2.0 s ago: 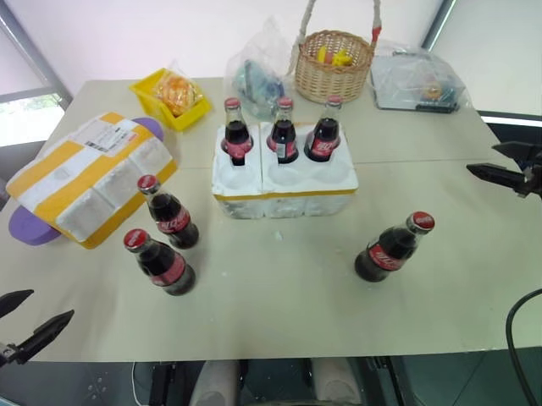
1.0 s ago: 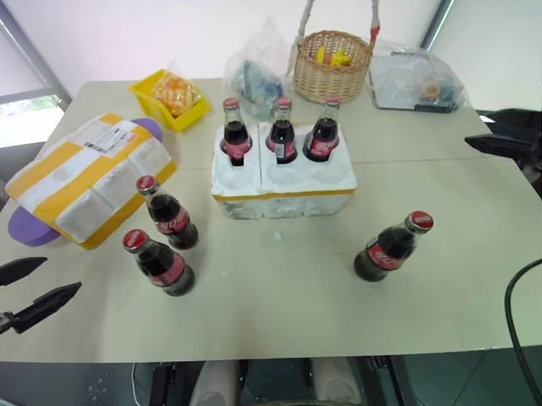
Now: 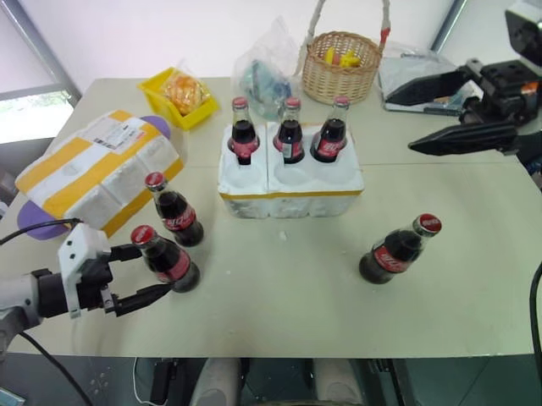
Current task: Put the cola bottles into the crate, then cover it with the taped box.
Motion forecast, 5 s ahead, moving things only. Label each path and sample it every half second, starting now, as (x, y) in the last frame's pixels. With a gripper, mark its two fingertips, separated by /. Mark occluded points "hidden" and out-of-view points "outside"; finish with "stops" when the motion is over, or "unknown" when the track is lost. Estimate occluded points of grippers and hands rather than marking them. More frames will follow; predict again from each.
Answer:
glass cola bottle: (165, 265) (165, 265) (171, 263) (175, 248) (165, 214) (155, 165) (215, 98) (266, 83) (293, 101) (300, 117) (302, 135)
left gripper: (154, 248)/(174, 285) (163, 251)/(187, 283) (169, 256)/(188, 282) (176, 243)/(193, 270) (169, 208)/(185, 250) (161, 159)/(179, 220) (216, 100)/(230, 144) (268, 89)/(274, 120) (295, 109)/(298, 134) (301, 124)/(305, 149) (301, 141)/(304, 164)
right gripper: (385, 101)/(407, 146) (384, 101)/(410, 145) (384, 101)/(410, 146) (378, 109)/(402, 153) (374, 111)/(398, 154) (372, 113)/(394, 156) (371, 110)/(390, 150) (367, 108)/(381, 146) (371, 116)/(377, 155) stops

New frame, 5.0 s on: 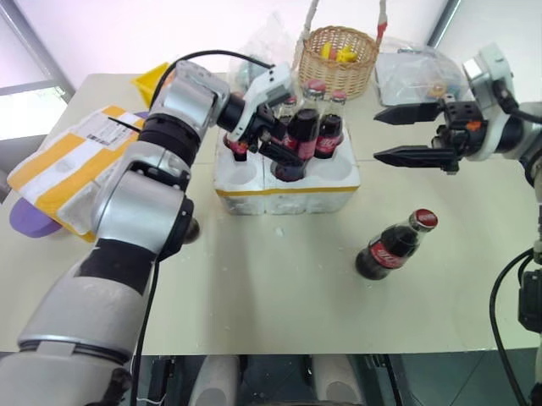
glass cola bottle: (302, 135) (289, 161) stops
glass cola bottle: (172, 214) (172, 214) (172, 214) (172, 214) (172, 214) (172, 214) (172, 214) (167, 213) (174, 173) (199, 121) (221, 151)
left gripper: (301, 141)/(304, 164) (304, 113)/(309, 147) (295, 45)/(306, 81) (130, 9)/(143, 52) (89, 176)/(94, 217) (127, 193)/(148, 225) (157, 202)/(176, 231) (167, 206)/(185, 226) (184, 169)/(201, 189) (213, 116)/(228, 142) (229, 134)/(245, 164)
right gripper: (373, 118)/(373, 156) (376, 114)/(374, 151) (373, 116)/(372, 151) (364, 115)/(364, 150) (369, 117)/(375, 153) (369, 115)/(373, 151) (367, 116)/(371, 150) (365, 116)/(369, 150) (364, 118)/(369, 153) (364, 121)/(367, 156) (365, 124)/(366, 157)

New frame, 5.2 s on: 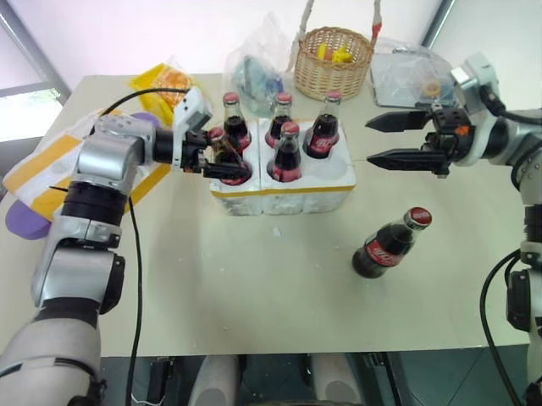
glass cola bottle: (391, 248) (391, 248) (391, 248) (391, 248) (392, 247) (399, 232) (401, 176) (355, 131) (347, 139) (344, 146) (338, 153)
left gripper: (236, 141)/(252, 173) (203, 126)/(206, 161) (222, 169)/(215, 209) (243, 186)/(236, 225) (246, 178)/(241, 217) (247, 176)/(244, 216) (247, 175)/(246, 214) (241, 174)/(244, 213) (236, 172)/(239, 211) (234, 171)/(239, 210) (227, 173)/(233, 211)
right gripper: (365, 125)/(366, 158) (410, 116)/(404, 148) (447, 167)/(433, 197) (433, 226)/(416, 257) (402, 234)/(383, 257) (399, 222)/(378, 239) (397, 171)/(376, 189) (352, 125)/(332, 143) (342, 128)/(321, 151) (341, 128)/(324, 150) (344, 132)/(333, 152)

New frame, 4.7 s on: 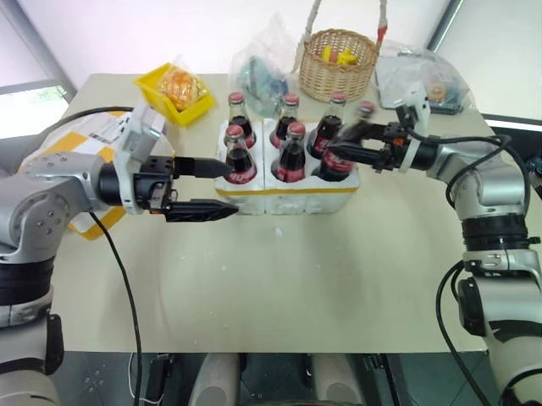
glass cola bottle: (342, 150) (335, 156) (334, 160) (335, 161) (335, 161) (335, 161) (335, 161) (335, 161) (335, 161) hidden hidden
yellow-taped foam box with purple handles: (93, 176) (93, 176) (93, 176) (93, 176) (93, 176) (88, 162) (148, 138) (223, 112) (299, 85) (293, 115) (289, 131)
left gripper: (234, 170)/(239, 209) (223, 174)/(229, 213) (182, 182)/(193, 220) (49, 217)/(75, 252) (31, 209)/(54, 236) (35, 203)/(49, 221) (81, 166)/(90, 183) (138, 120)/(143, 139) (195, 74)/(196, 96) (196, 101)/(196, 121) (181, 127)/(187, 160)
right gripper: (340, 127)/(327, 148) (347, 135)/(337, 154) (353, 145)/(344, 171) (395, 122)/(392, 159) (397, 116)/(399, 157) (396, 115)/(396, 156) (402, 117)/(400, 157) (409, 121)/(405, 159) (417, 125)/(410, 161) (419, 128)/(411, 164) (415, 131)/(407, 167)

